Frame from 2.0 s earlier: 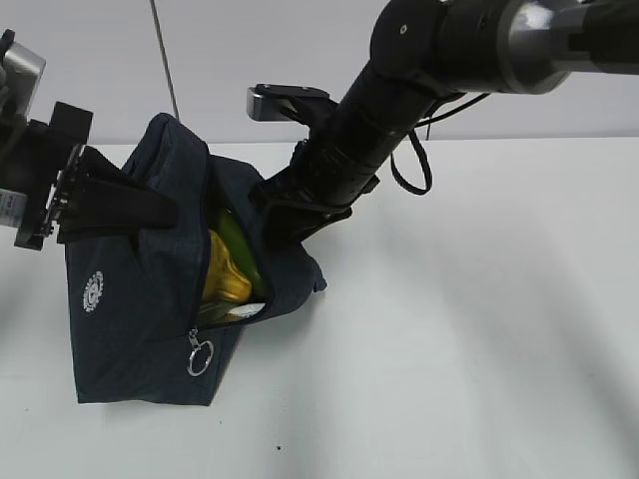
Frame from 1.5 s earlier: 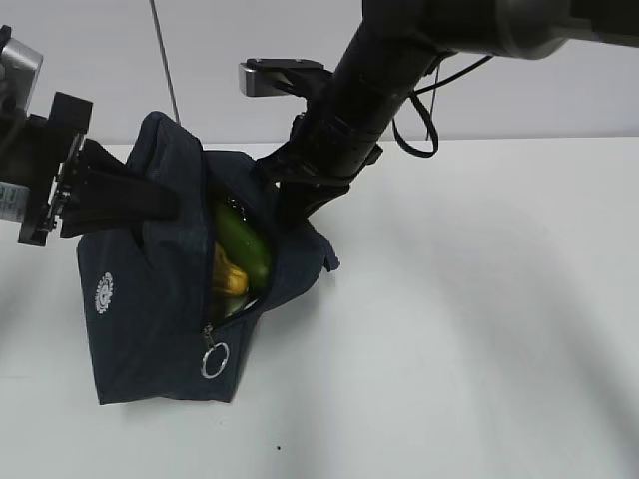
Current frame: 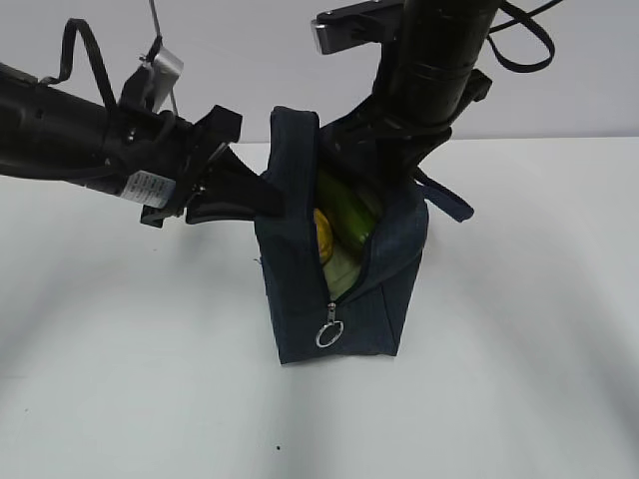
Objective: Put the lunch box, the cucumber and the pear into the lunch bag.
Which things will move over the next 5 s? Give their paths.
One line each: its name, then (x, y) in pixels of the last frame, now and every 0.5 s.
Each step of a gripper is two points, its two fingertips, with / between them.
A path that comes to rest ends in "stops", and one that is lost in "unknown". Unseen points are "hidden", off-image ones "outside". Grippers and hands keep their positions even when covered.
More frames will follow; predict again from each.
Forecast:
navy lunch bag: (342, 237) (343, 236) (344, 234) (344, 234) (344, 234) (345, 233) (346, 232) (348, 231) (349, 230) (351, 229) (356, 229)
green cucumber: (343, 208) (345, 206) (347, 205) (349, 205) (350, 205) (351, 206) (353, 206) (355, 207) (357, 207) stops
yellow pear: (316, 237) (317, 237) (318, 237) (319, 237) (319, 237) (320, 237) (321, 236) (322, 236) (323, 236) (324, 235) (329, 234)
robot's right gripper: (389, 178)/(389, 178) (372, 189)/(402, 172) (371, 143)/(407, 127) (431, 157)/(462, 145) (411, 347)/(430, 319) (380, 407)/(400, 382) (371, 418)/(394, 403) (381, 394)/(398, 367) (333, 389)/(351, 358) (329, 371)/(348, 341) (321, 354)/(342, 321)

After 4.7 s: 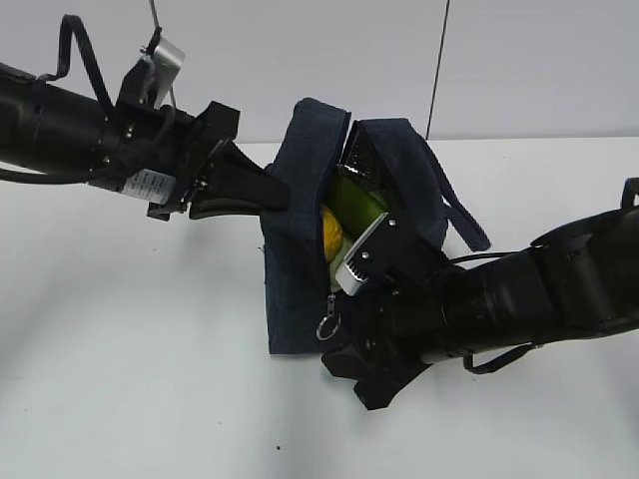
navy lunch bag: (351, 229) (358, 229) (360, 229) (360, 229) (361, 228) (361, 228) (361, 228) (362, 228) (367, 227) (353, 230) (339, 241)
pale green lunch box: (348, 255) (355, 255) (357, 254) (357, 254) (358, 254) (358, 253) (358, 253) (359, 253) (366, 250) (364, 247) hidden
robot's left gripper: (287, 202)/(289, 200) (300, 208)/(301, 207) (306, 209)/(307, 208) (306, 208)/(307, 207) (306, 208)/(307, 207) (307, 205)/(308, 204) (307, 205)/(308, 203) (307, 204)/(308, 203) (309, 198)/(311, 196) (307, 195)/(309, 193) (306, 204)/(309, 202)
robot's right gripper: (328, 364)/(347, 335) (318, 354)/(341, 319) (325, 351)/(347, 319) (334, 342)/(344, 327) (327, 349)/(347, 321) (323, 334)/(344, 308) (342, 318)/(342, 318) (344, 318)/(345, 318) (364, 320)/(364, 320) (366, 316)/(366, 316) (367, 286)/(367, 285)

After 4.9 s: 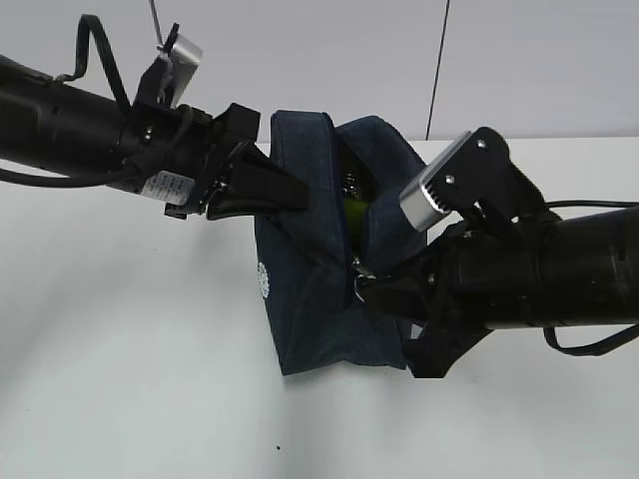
navy lunch bag: (339, 239) (338, 248) (340, 252) (340, 257) (340, 259) (344, 260) (342, 263) stops
robot's left gripper: (305, 203)/(308, 201) (306, 213)/(312, 209) (306, 213)/(323, 194) (300, 256)/(322, 247) (318, 272)/(331, 272) (317, 272)/(322, 272) (319, 269)/(320, 269) (308, 282)/(309, 282) (310, 280)/(312, 281) (295, 284)/(323, 287) (305, 270)/(312, 270)
robot's right gripper: (366, 293)/(366, 292) (365, 277)/(365, 276) (365, 286)/(366, 286) (361, 291)/(362, 290) (361, 293)/(361, 292) (362, 289)/(362, 289) (357, 268)/(358, 267) (346, 231)/(346, 230) (350, 219)/(350, 219) (352, 209)/(352, 209) (349, 171)/(349, 171)

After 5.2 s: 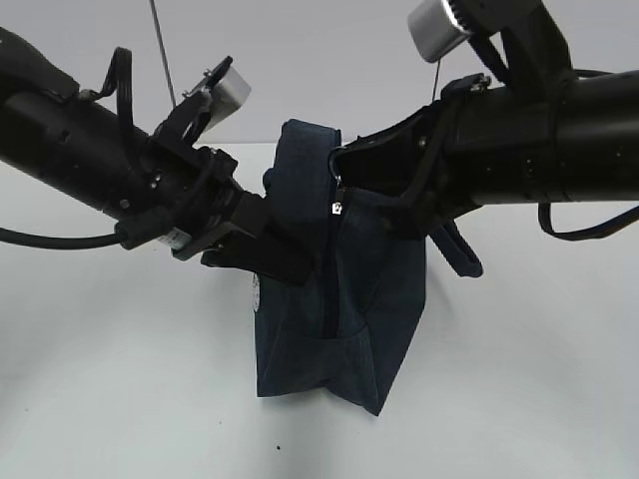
navy lunch bag: (339, 266) (337, 271) (337, 272) (337, 274) (337, 275) (337, 276) (337, 277) (337, 279) (336, 276) (333, 271) (333, 271)
robot's left gripper: (308, 272)/(309, 272) (299, 292)/(299, 292) (296, 301)/(296, 301) (293, 305)/(294, 305) (293, 305)/(293, 305) (292, 307)/(293, 307) (289, 316)/(290, 316) (287, 319)/(287, 319) (273, 299)/(290, 300) (255, 145)/(281, 128) (286, 121)/(314, 106)
robot's right gripper: (346, 163)/(347, 162) (352, 155)/(352, 155) (353, 122)/(354, 121) (341, 122)/(342, 121) (345, 105)/(345, 104) (339, 106)/(340, 106) (346, 105)/(346, 105) (350, 133)/(350, 133) (349, 110)/(349, 110) stops

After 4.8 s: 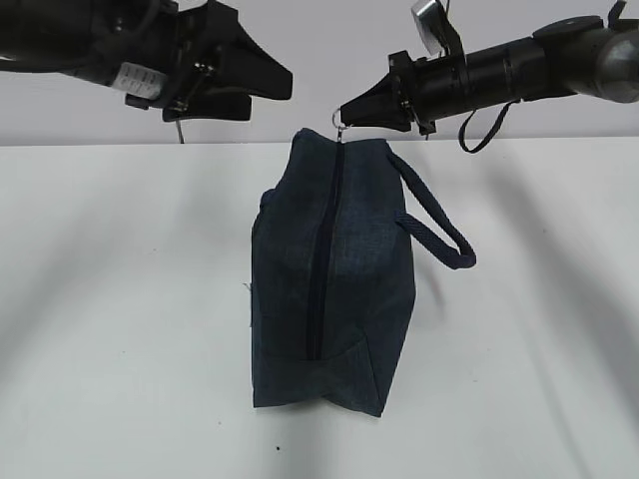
navy lunch bag: (333, 271) (333, 272) (329, 269) (322, 261) (319, 257) (317, 254) stops
robot's left gripper: (261, 108)/(290, 91) (308, 146)/(335, 136) (320, 163)/(322, 162) (317, 137)/(319, 137) (329, 120)/(330, 119) (326, 123)/(329, 122) (304, 129)/(336, 118) (241, 83)/(272, 80) (147, 97)/(187, 101) (61, 89)/(110, 97) outside/(28, 40)
robot's right gripper: (349, 114)/(349, 114) (349, 114)/(349, 114) (351, 117)/(351, 117) (360, 125)/(360, 126) (369, 140)/(369, 140) (366, 128)/(377, 137) (391, 95)/(412, 100) (429, 65)/(457, 65) outside outside outside

